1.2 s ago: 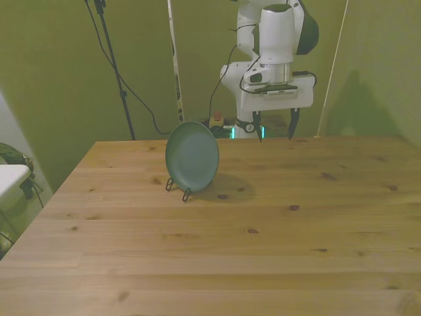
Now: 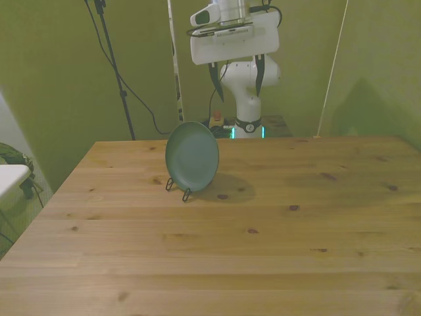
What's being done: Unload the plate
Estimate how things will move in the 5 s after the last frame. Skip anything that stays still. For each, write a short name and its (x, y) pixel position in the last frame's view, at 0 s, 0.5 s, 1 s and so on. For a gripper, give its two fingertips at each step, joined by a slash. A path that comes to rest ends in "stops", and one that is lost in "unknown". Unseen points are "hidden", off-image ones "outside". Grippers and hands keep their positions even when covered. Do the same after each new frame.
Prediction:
gripper: (224, 99)/(256, 94) (199, 103)/(230, 93) (182, 107)/(210, 94) (173, 117)/(197, 101) (186, 131)/(208, 110) (193, 135)/(213, 114) (192, 134)/(210, 115) (191, 134)/(202, 122) (194, 130)/(196, 128) (198, 124)/(198, 124) (204, 106)/(204, 106)

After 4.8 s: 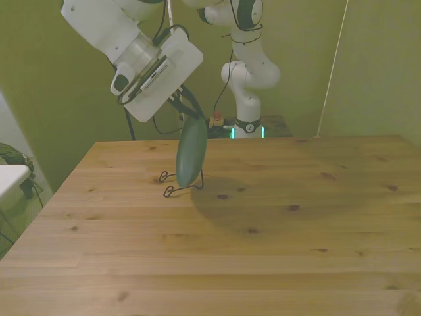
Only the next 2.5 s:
green plate: (191, 151) (206, 158) (232, 191) (234, 203) (230, 204) (230, 203)
gripper: (202, 116)/(202, 116) (217, 109)/(217, 109) (277, 170)/(277, 170) (269, 198)/(269, 198) (266, 206)/(266, 206) (265, 206)/(265, 206)

